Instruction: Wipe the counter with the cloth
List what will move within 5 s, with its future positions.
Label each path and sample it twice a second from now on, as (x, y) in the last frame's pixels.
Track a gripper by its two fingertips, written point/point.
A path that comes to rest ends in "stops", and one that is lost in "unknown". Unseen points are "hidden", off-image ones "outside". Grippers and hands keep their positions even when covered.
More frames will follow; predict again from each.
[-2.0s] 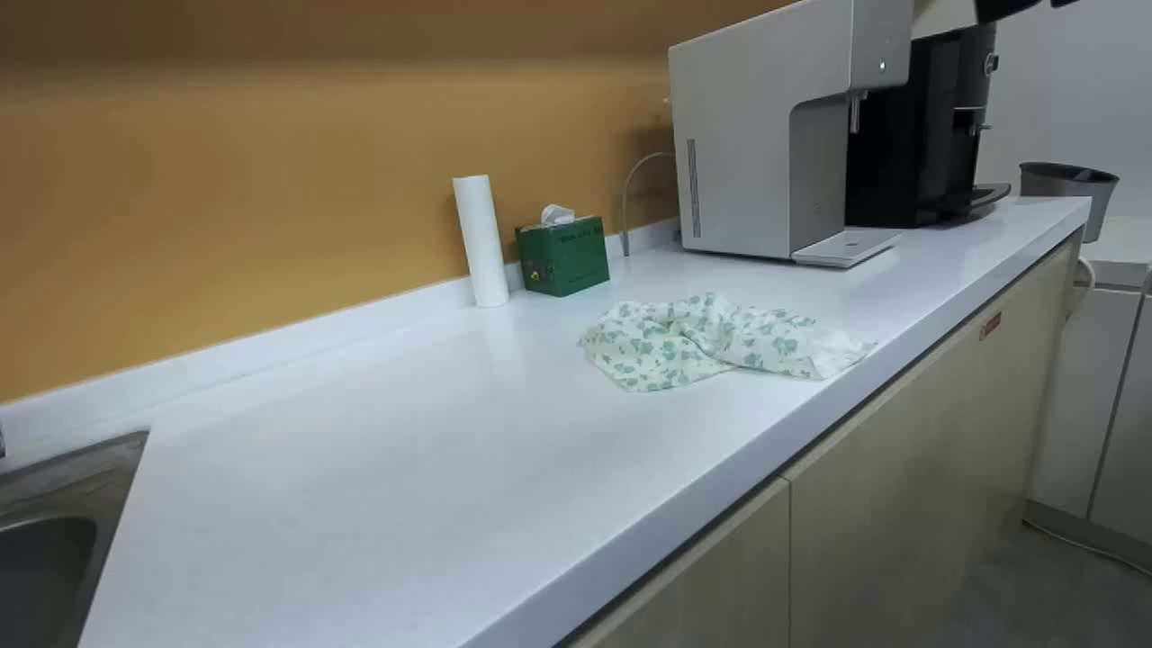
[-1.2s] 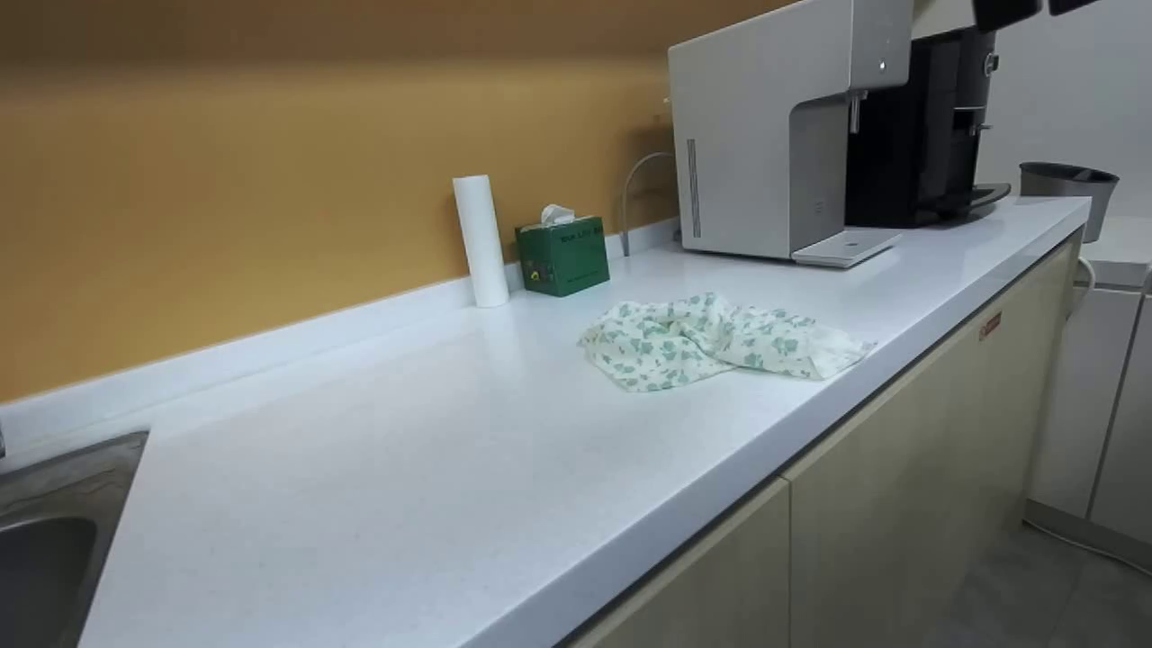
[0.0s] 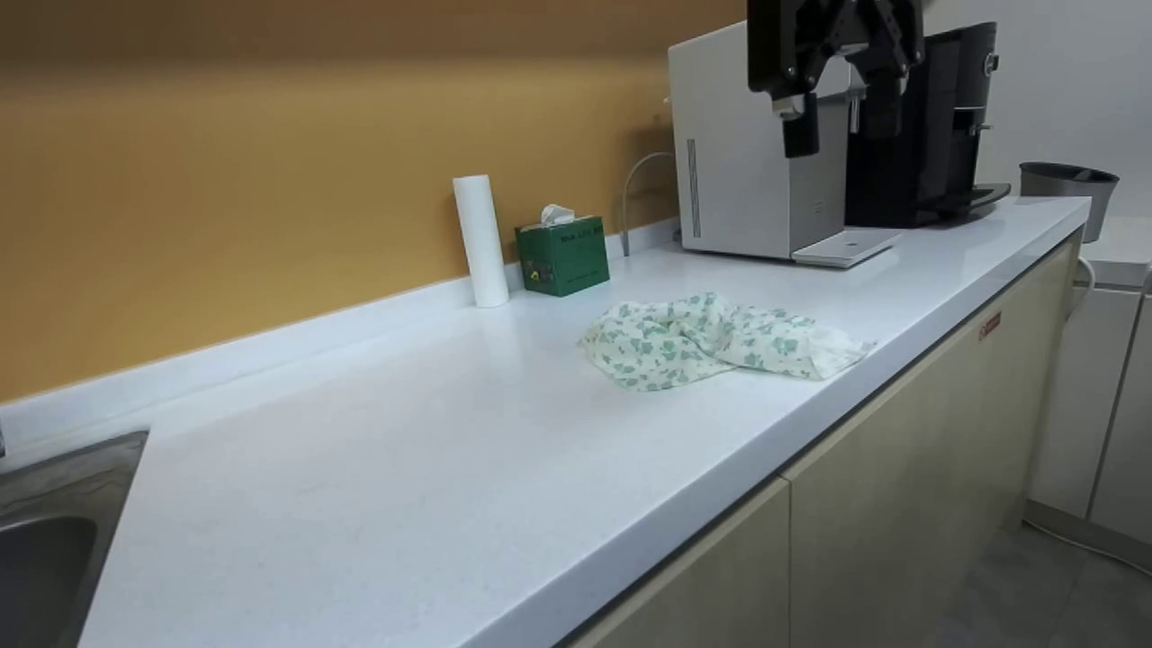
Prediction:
white cloth with green pattern: (713, 342) (713, 342) (713, 342) (713, 342) (713, 342) (716, 344) (711, 362) (703, 416) (730, 394) (831, 342) (855, 323)
gripper: (877, 135)/(804, 154) (808, 155)/(729, 168) (785, 225)/(717, 243) (742, 267)/(680, 287) (726, 297)/(673, 315) (710, 323)/(688, 330) (685, 350)/(684, 350) (678, 395)/(677, 396) (715, 372)/(714, 372) (821, 314)/(820, 314) (854, 300)/(853, 300)

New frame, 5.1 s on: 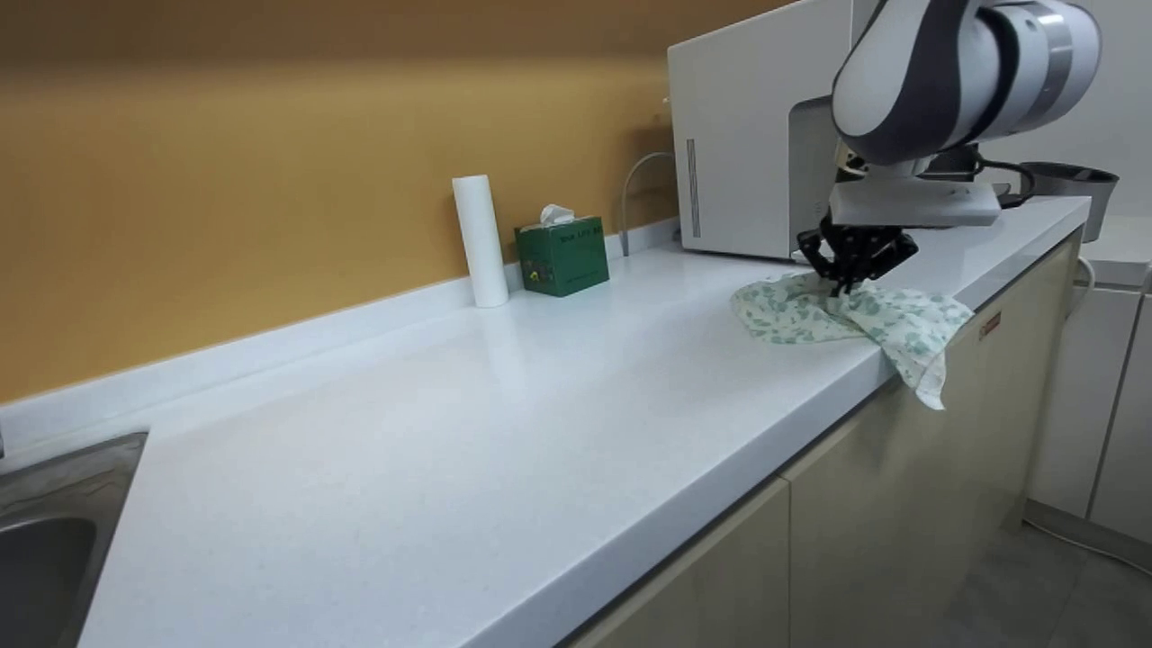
white cloth with green pattern: (855, 322) (723, 327) (617, 359) (626, 382) (751, 376) (801, 339) (751, 335) (693, 333) (635, 331) (712, 347) (770, 346)
gripper: (840, 300)/(839, 300) (700, 314)/(699, 314) (588, 346)/(587, 346) (603, 366)/(602, 366) (724, 351)/(722, 352) (782, 319)/(780, 319) (724, 294)/(723, 294) (648, 299)/(647, 299) (613, 323)/(612, 323) (696, 323)/(695, 323) (760, 310)/(750, 313)

